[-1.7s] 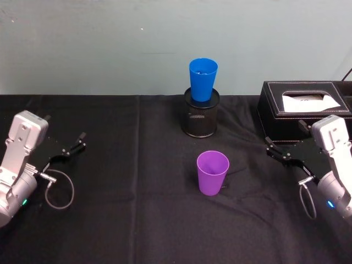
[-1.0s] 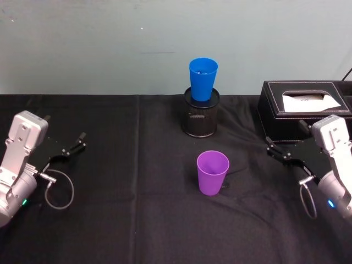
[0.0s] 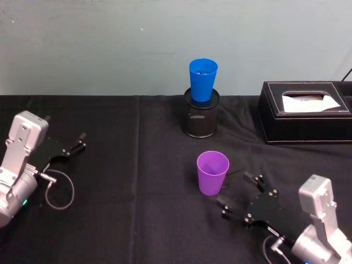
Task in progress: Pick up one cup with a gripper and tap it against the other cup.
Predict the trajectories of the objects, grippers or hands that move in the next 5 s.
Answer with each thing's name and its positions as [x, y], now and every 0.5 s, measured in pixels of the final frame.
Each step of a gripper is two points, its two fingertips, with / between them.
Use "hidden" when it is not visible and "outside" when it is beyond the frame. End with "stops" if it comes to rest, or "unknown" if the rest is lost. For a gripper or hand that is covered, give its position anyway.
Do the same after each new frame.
purple plastic cup: [212, 172] [212, 172] [212, 172] [212, 172] [213, 167] [216, 141] [217, 125] stops
robot's right gripper: [218, 200]/[244, 175] [205, 185]/[230, 163] [194, 174]/[219, 152] [194, 172]/[217, 153] [197, 167]/[216, 150] [200, 134]/[219, 118] [199, 122]/[218, 106] stops

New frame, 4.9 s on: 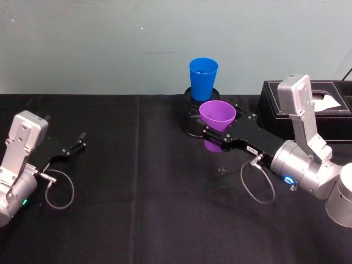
purple plastic cup: [217, 125] [217, 125] [218, 126] [217, 124] [214, 113] [211, 101] [209, 91] [207, 84] [207, 79] stops
robot's right gripper: [199, 122]/[219, 107] [199, 122]/[219, 107] [199, 122]/[219, 107] [200, 123]/[220, 108] [197, 106]/[217, 93] [193, 97]/[213, 84] [194, 88]/[214, 77] [190, 77]/[210, 66] [191, 75]/[211, 64] stops

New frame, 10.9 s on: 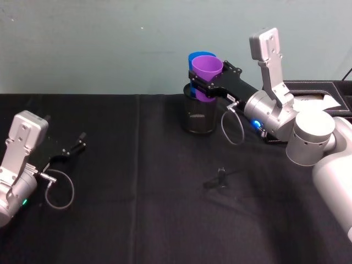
purple plastic cup: [207, 78] [207, 78] [207, 78] [207, 79] [207, 83] [206, 86] [207, 101] [211, 132] [214, 158] [212, 163] [210, 168]
robot's right gripper: [191, 73]/[211, 62] [191, 73]/[211, 62] [191, 73]/[211, 62] [191, 73]/[211, 62] [191, 73]/[211, 62] [190, 74]/[210, 63] [190, 97]/[210, 85] [197, 135]/[217, 122] [197, 158]/[216, 144] [195, 164]/[214, 150] [193, 166]/[216, 148]

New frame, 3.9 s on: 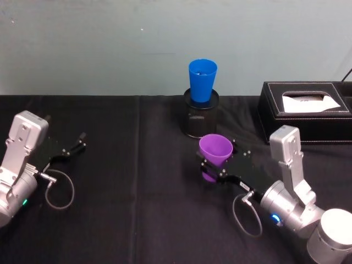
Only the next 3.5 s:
purple plastic cup: [215, 157] [212, 162] [210, 167] [209, 170] stops
robot's right gripper: [198, 155]/[217, 140] [195, 164]/[213, 150] [194, 164]/[215, 149] [198, 150]/[225, 131] [227, 124]/[259, 108] [254, 136]/[287, 127] [253, 139]/[286, 130] [254, 138]/[286, 130]

